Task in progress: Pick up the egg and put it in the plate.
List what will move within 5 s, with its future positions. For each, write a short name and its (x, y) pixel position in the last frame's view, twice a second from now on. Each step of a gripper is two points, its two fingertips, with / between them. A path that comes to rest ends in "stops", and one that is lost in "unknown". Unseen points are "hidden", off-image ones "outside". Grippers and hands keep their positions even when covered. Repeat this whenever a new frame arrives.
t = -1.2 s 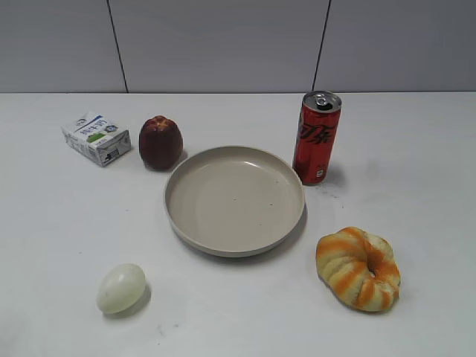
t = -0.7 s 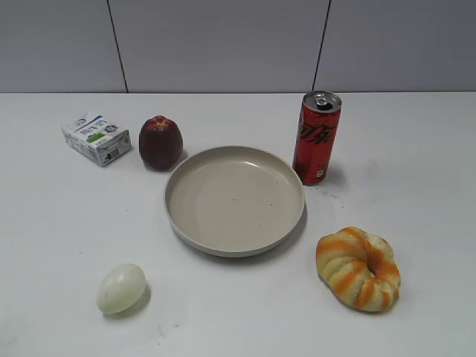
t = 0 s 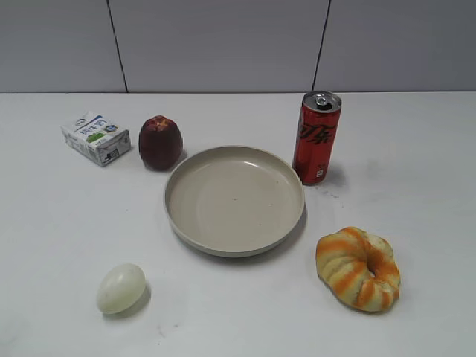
pale white egg: (121, 289) (121, 289) (121, 289) (121, 289) hidden hidden (213, 161) (218, 182) (222, 193) stops
robot's left gripper: outside outside (55, 212)/(85, 247) (115, 260)/(140, 294) (120, 272)/(144, 303) (142, 224)/(158, 247) (216, 140)/(238, 153) (212, 183)/(243, 201) (190, 120)/(220, 137) (35, 47)/(74, 54) outside

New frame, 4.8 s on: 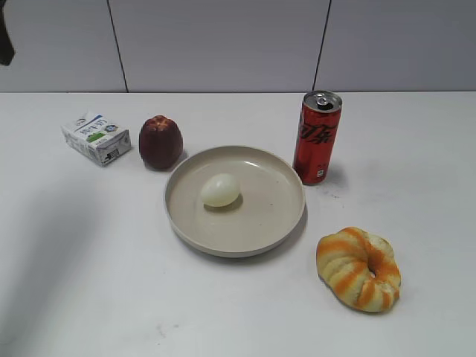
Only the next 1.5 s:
robot's left gripper: outside/(14, 58) outside outside outside

